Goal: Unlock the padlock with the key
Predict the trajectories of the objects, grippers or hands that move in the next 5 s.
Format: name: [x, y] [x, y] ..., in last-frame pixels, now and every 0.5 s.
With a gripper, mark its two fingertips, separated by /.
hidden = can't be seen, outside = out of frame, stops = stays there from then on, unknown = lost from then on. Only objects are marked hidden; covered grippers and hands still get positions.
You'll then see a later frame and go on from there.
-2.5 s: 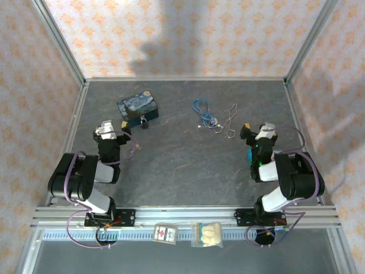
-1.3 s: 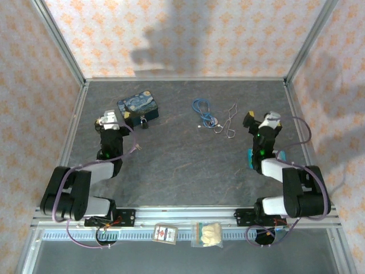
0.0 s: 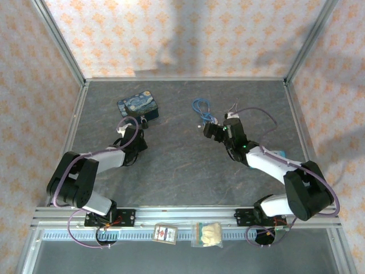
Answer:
robot's left gripper: [135, 143]/[140, 141] [139, 140]/[139, 140] [180, 144]/[181, 144] [162, 137]/[172, 134] [142, 138]/[152, 132] [140, 139]/[150, 133] [138, 139]/[148, 132] [139, 139]/[149, 132] [138, 138]/[148, 131] [138, 137]/[147, 130] [146, 140]/[154, 133]
robot's right gripper: [208, 127]/[226, 130] [208, 128]/[226, 131] [207, 127]/[225, 131] [203, 133]/[217, 135] [176, 146]/[188, 146] [168, 144]/[180, 141] [168, 149]/[179, 144] [174, 153]/[183, 149] [177, 155]/[185, 151] [182, 154]/[185, 153] [183, 157]/[183, 157]

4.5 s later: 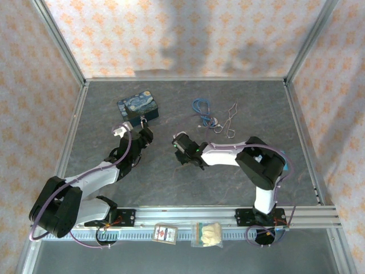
small silver keys: hidden hidden hidden [186, 155] [191, 159] hidden hidden hidden [189, 154] [186, 148] [185, 143]
robot's left gripper: [138, 137]/[147, 130] [146, 140]/[153, 133] [162, 144]/[168, 138] [167, 145]/[172, 138] [166, 141]/[172, 135] [165, 140]/[170, 133] [161, 138]/[166, 131] [160, 138]/[166, 132] [169, 143]/[174, 138] [181, 144]/[183, 141] [184, 143]/[184, 143]
robot's right gripper: [182, 154]/[185, 153] [183, 157]/[183, 157] [185, 152]/[185, 152] [185, 150]/[185, 150] [192, 152]/[199, 151] [189, 156]/[198, 155] [192, 157]/[197, 155] [193, 156]/[193, 156] [192, 151]/[192, 151] [189, 146]/[189, 146] [189, 146]/[189, 146]

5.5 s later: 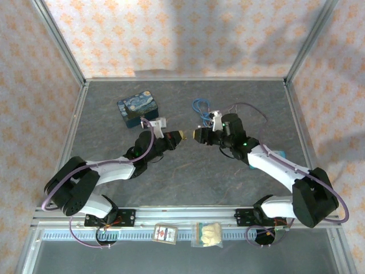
robot's left gripper: [182, 132]/[182, 132] [184, 134]/[184, 134] [187, 134]/[187, 134] [182, 130]/[187, 130] [178, 129]/[182, 129] [182, 137]/[185, 137] [183, 136]/[186, 136] [185, 136]/[187, 136] [186, 136]/[186, 136] [186, 135]/[186, 135] [190, 136]/[190, 136]
robot's right gripper: [194, 133]/[200, 133] [189, 137]/[192, 136] [189, 139]/[190, 139] [189, 140]/[189, 140] [189, 139]/[189, 139] [191, 137]/[191, 137] [191, 136]/[191, 136] [191, 136]/[191, 136] [192, 135]/[192, 135] [194, 130]/[201, 128] [191, 137]/[193, 135]

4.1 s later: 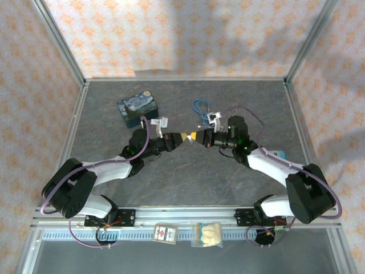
small silver keys: [190, 139] [190, 139] [190, 139] [190, 139] [190, 139] [190, 138] [190, 138] [191, 135] [193, 127] stops
robot's left gripper: [186, 135]/[186, 135] [187, 134]/[187, 134] [189, 136]/[189, 136] [189, 134]/[189, 134] [175, 128]/[181, 125] [176, 126]/[182, 122] [175, 124]/[181, 123] [173, 127]/[179, 125] [176, 128]/[178, 122] [184, 122]/[185, 116] [188, 121]/[189, 117]
robot's right gripper: [192, 135]/[192, 135] [193, 131]/[200, 129] [190, 138]/[193, 136] [192, 139]/[192, 139] [195, 137]/[195, 137] [194, 135]/[194, 135] [189, 136]/[189, 136] [193, 131]/[193, 131] [197, 126]/[197, 126] [195, 128]/[195, 128] [194, 128]/[194, 128]

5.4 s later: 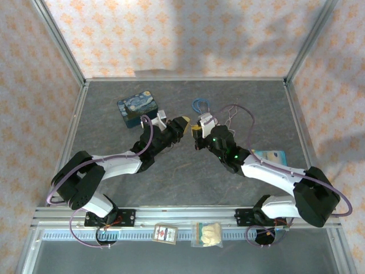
small silver keys: [193, 127] [190, 128] [189, 127] [187, 128] [186, 128] [185, 128] [187, 131] [186, 131] stops
robot's left gripper: [188, 121]/[189, 119] [188, 122]/[189, 121] [187, 120]/[187, 120] [183, 117]/[183, 117] [184, 119]/[184, 119] [183, 118]/[183, 118] [184, 120]/[184, 120] [184, 121]/[184, 121] [184, 121]/[184, 121] [183, 120]/[183, 120] [144, 112]/[153, 107]
robot's right gripper: [194, 128]/[194, 128] [193, 129]/[193, 129] [186, 130]/[197, 124] [192, 118]/[195, 117] [186, 124]/[187, 123] [185, 128]/[186, 128] [186, 128]/[186, 128] [186, 129]/[186, 128] [186, 131]/[187, 131] [186, 130]/[186, 130] [187, 134]/[187, 134]

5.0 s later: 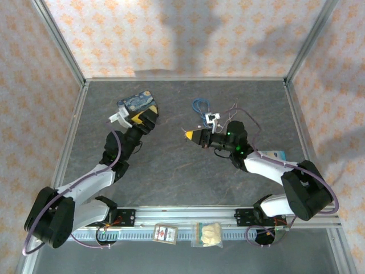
small silver keys: [185, 134] [192, 131] [192, 132] [193, 132] [193, 133] [191, 137] [182, 144] [176, 144] [172, 141] stops
blue painted tin box: [138, 108] [138, 108] [137, 108] [136, 107] [134, 107] [137, 117] [146, 118] [154, 117] [157, 117] stops
black padlock: hidden [144, 123] hidden hidden hidden hidden [157, 130] [160, 129] stops
robot's left gripper: [145, 112]/[154, 107] [131, 132]/[141, 124] [139, 126]/[147, 122] [139, 123]/[146, 120] [145, 120]/[146, 120] [149, 131]/[150, 131] [159, 132]/[160, 132] [166, 129]/[166, 128] [167, 129]/[167, 128] stops
robot's right gripper: [187, 134]/[187, 134] [194, 132]/[194, 132] [195, 134]/[195, 134] [195, 134]/[195, 134] [195, 135]/[195, 135] [194, 138]/[194, 138] [185, 146]/[185, 146] [177, 146]/[178, 146] [174, 141]/[174, 141] stops

